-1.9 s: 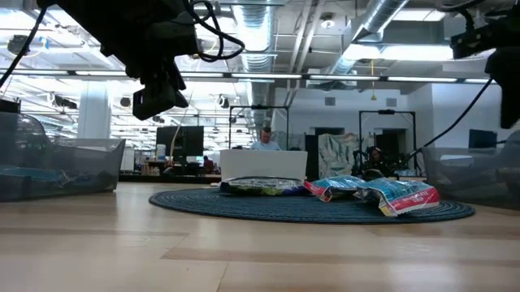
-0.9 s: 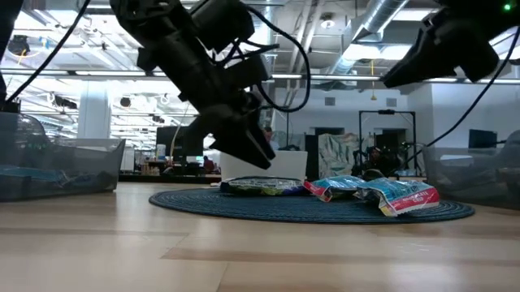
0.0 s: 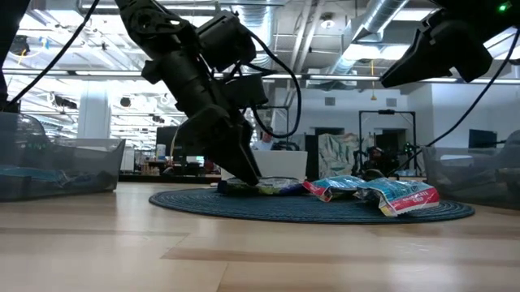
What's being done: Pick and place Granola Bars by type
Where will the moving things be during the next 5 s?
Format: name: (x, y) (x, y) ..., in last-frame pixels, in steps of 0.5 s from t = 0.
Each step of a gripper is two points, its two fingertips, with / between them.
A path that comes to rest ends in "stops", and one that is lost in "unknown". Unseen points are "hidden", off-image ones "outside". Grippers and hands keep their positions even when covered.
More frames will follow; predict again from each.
purple and green granola bar: (263, 187) (262, 186) (269, 177) (220, 138) (164, 130) (112, 145) (60, 160) (39, 165) stops
robot's left gripper: (259, 180)/(255, 184) (256, 183)/(252, 186) (261, 176)/(261, 176) (237, 134)/(237, 134) (115, 116)/(115, 117) (45, 130)/(45, 130) (46, 125)/(42, 133) (48, 125)/(41, 133) (138, 91)/(134, 98) (197, 93)/(197, 103) (179, 88)/(181, 100)
robot's right gripper: (383, 84)/(383, 79) (383, 84)/(383, 79) (383, 84)/(383, 79) (382, 86)/(382, 80) (370, 99)/(373, 93) (367, 103)/(369, 98) (367, 102)/(369, 98) (366, 102)/(369, 98) (365, 101)/(368, 97) (358, 100)/(361, 96) (311, 69)/(309, 70)

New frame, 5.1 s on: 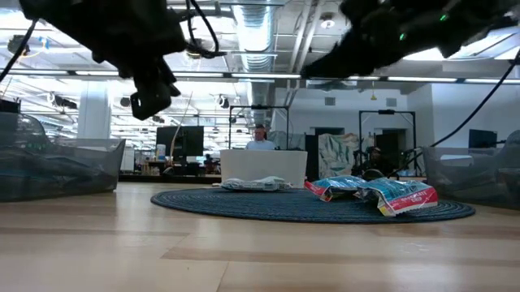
white and yellow granola bar: (253, 184) (253, 184) (253, 184) (253, 184) (254, 182) (255, 182) (278, 149) (301, 116) (385, 115) (461, 111) (487, 109)
robot's left gripper: (175, 83)/(178, 95) (166, 80)/(169, 91) (164, 82)/(167, 93) (165, 82)/(168, 93) (165, 82)/(168, 93) (165, 82)/(168, 93) (165, 82)/(168, 93) (165, 82)/(168, 93) (168, 73)/(171, 84) (169, 67)/(174, 78) (170, 72)/(175, 83)
robot's right gripper: (305, 70)/(302, 72) (254, 139)/(254, 137) (257, 171)/(256, 167) (268, 179)/(265, 175) (273, 187)/(272, 184) (273, 186)/(272, 184) (268, 152)/(267, 150) (317, 117)/(316, 116) (398, 107)/(395, 107) (501, 105)/(499, 103) outside

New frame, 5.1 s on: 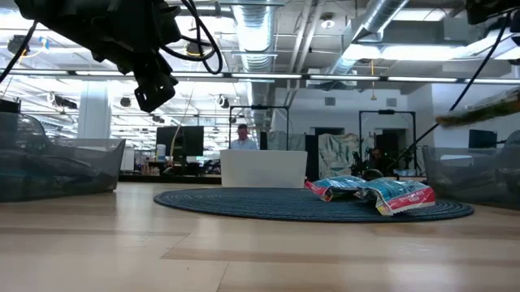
white and yellow granola bar: (489, 109) (492, 131) (495, 152) (497, 169) stops
blue and red granola bar: (338, 187) (338, 187) (338, 187) (338, 187) (339, 186) (339, 184) (342, 183) (354, 180) (333, 165) (290, 146) (262, 133)
blue and red granola bar: (394, 195) (394, 195) (394, 195) (393, 195) (390, 195) (387, 195) stops
robot's left gripper: (170, 72)/(175, 83) (174, 74)/(179, 85) (249, 105)/(248, 110) (330, 119)/(329, 125) (345, 161)/(347, 167) (329, 177)/(333, 182) (325, 185)/(325, 187) (332, 178)/(332, 178) (319, 164)/(319, 164) (271, 124)/(271, 124) (248, 132)/(248, 132)
robot's right gripper: outside (486, 92)/(488, 87) (393, 42)/(399, 37) (401, 62)/(407, 55) (402, 64)/(408, 57) stops

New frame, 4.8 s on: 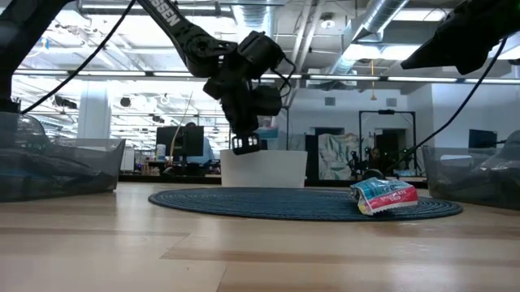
blue and red granola bar: (383, 195) (383, 195) (383, 195) (383, 195) (383, 195) (383, 195) (383, 195) (377, 195) (365, 190) (360, 190) (345, 178)
robot's left gripper: (250, 129)/(250, 129) (249, 132)/(249, 134) (244, 123)/(245, 136) (252, 113)/(253, 126) (189, 97)/(191, 111) (156, 54)/(163, 65) (151, 44)/(157, 54) stops
robot's right gripper: (403, 66)/(408, 61) (403, 66)/(408, 61) (403, 66)/(407, 61) (400, 78)/(402, 72) (405, 87)/(389, 84) (389, 133)/(367, 130) (383, 182)/(362, 173) (374, 178)/(363, 174) (370, 182)/(366, 180) (375, 185)/(362, 180) (371, 183)/(367, 182)

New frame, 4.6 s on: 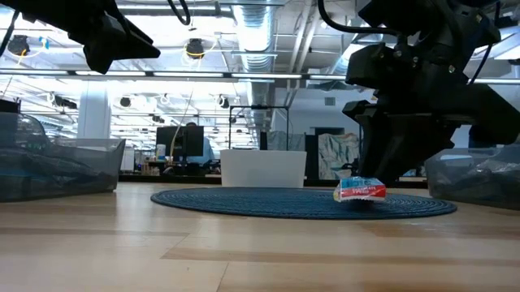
blue and red granola bar: (360, 190) (343, 176) (326, 162) (314, 150) (310, 141) (305, 131) (285, 119) (275, 130) hidden hidden hidden
robot's left gripper: (152, 44)/(158, 54) (152, 44)/(158, 54) (152, 44)/(158, 54) (152, 44)/(158, 54) (152, 44)/(158, 54) (152, 44)/(158, 54) (152, 44)/(158, 54) (152, 44)/(158, 54) (152, 44)/(158, 54) (153, 37)/(158, 51) (165, 34)/(170, 49)
robot's right gripper: (376, 185)/(362, 180) (371, 184)/(370, 183) (356, 166)/(355, 166) (326, 127)/(326, 127) (328, 128)/(328, 128) (318, 111)/(318, 111) (287, 92)/(287, 92) (282, 102)/(282, 102) (281, 106)/(281, 106) (267, 53)/(267, 53) outside

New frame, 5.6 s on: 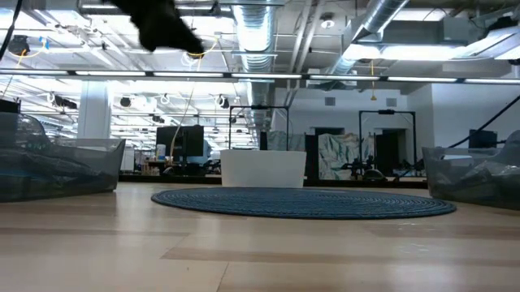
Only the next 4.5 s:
robot's left gripper: (195, 43)/(199, 53) outside outside outside (153, 16)/(145, 6) (139, 33)/(131, 25) (138, 46)/(133, 41) (139, 59)/(134, 55) (141, 68)/(139, 64) (138, 66)/(130, 64)
robot's right gripper: outside outside outside (388, 5)/(388, 5) (400, 11)/(400, 11) (402, 44)/(402, 44) (405, 57)/(405, 57) (403, 68)/(403, 68) (398, 81)/(398, 81) (399, 82)/(399, 82)

